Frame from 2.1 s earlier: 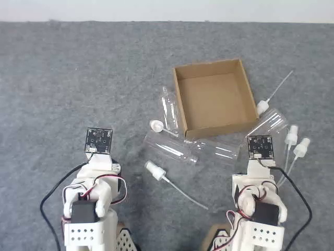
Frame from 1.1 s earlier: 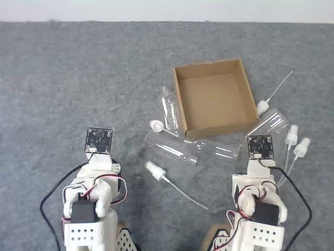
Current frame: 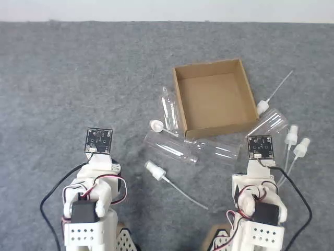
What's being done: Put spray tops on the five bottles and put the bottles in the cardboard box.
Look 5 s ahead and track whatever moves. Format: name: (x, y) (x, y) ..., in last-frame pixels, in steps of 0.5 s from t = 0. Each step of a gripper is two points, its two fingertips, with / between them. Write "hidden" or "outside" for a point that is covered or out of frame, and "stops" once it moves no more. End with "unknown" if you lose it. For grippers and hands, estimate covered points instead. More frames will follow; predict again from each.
right gripper: (247, 180)/(252, 180) (247, 180)/(252, 180) (248, 178)/(252, 178) (248, 175)/(252, 175) (265, 163)/(271, 164) (296, 146)/(305, 148) (302, 144)/(311, 147) (293, 145)/(299, 148) (246, 139)/(252, 139) (199, 133)/(204, 130) (161, 128)/(165, 124)

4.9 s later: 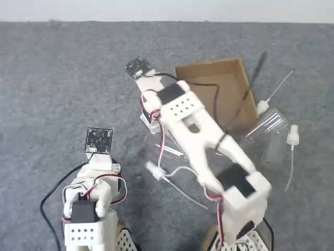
right gripper: (161, 128)/(165, 123) (160, 131)/(166, 125) (158, 135)/(166, 127) (174, 118)/(184, 113) (258, 115)/(269, 115) (289, 135)/(301, 136) (291, 139)/(301, 140) (292, 141)/(300, 142) (304, 138)/(312, 140) (234, 120)/(241, 119) (171, 130)/(177, 126)

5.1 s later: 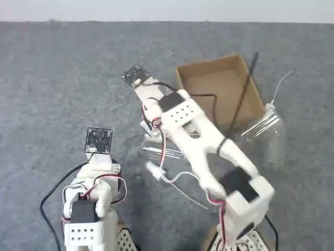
white spray top: (272, 102) (272, 102) (272, 102) (272, 102) (272, 102) (272, 102) hidden hidden (291, 122) (291, 122) (291, 126)
right gripper: (159, 132)/(164, 127) (156, 132)/(165, 124) (183, 115)/(193, 110) (272, 98)/(283, 99) (275, 98)/(287, 100) (275, 106)/(286, 108) (268, 110)/(276, 112) (281, 118)/(287, 120) (297, 114)/(305, 118) (291, 119)/(301, 124) (286, 124)/(295, 129)

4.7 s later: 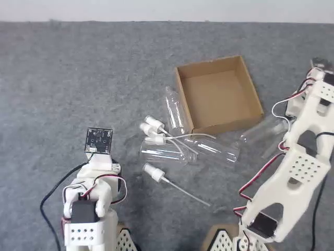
white spray top: (291, 123) (291, 128) (294, 131) (294, 131) (294, 131) (294, 130) (293, 130) (291, 127) (290, 125) hidden hidden
right gripper: (287, 122)/(297, 128) (285, 126)/(293, 131) (291, 129)/(296, 132) (290, 128)/(298, 132) (290, 126)/(299, 132) (289, 126)/(299, 133) (287, 130)/(296, 137) (281, 129)/(289, 135) (283, 125)/(291, 132) (281, 125)/(290, 131) (279, 127)/(287, 133)

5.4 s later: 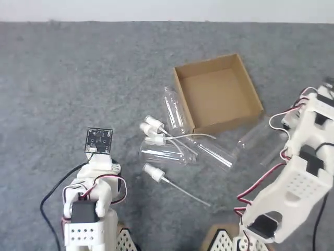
clear plastic bottle: (255, 135) (255, 135) (255, 135) (255, 135) (254, 135) (253, 137) (252, 139) (249, 142) stops
clear plastic bottle: (278, 150) (278, 150) (278, 150) (278, 150) (278, 150) (278, 151) (278, 153) (279, 156) stops
white spray top: (294, 131) (294, 130) (295, 128) (294, 128) (292, 127) (288, 132) (285, 135) (286, 135) stops
right gripper: (287, 131)/(292, 134) (288, 125)/(296, 131) (288, 125)/(298, 131) (287, 124)/(296, 131) (287, 121)/(296, 127) (280, 125)/(289, 130) (276, 129)/(284, 134) (281, 131)/(287, 136) (285, 130)/(292, 135) (284, 127)/(294, 134) (280, 132)/(289, 138)

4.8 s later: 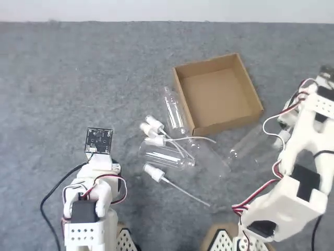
white spray top: (288, 133) (287, 135) (288, 123) (249, 103) (163, 110) hidden (145, 134) stops
right gripper: (281, 129)/(291, 136) (278, 136)/(286, 141) (281, 124)/(288, 128) (245, 105)/(251, 107) (169, 124)/(175, 120) (149, 141)/(158, 132) (150, 136)/(159, 127) (244, 120)/(256, 121) (269, 147)/(279, 155) (268, 148)/(280, 161) (278, 153)/(288, 163)

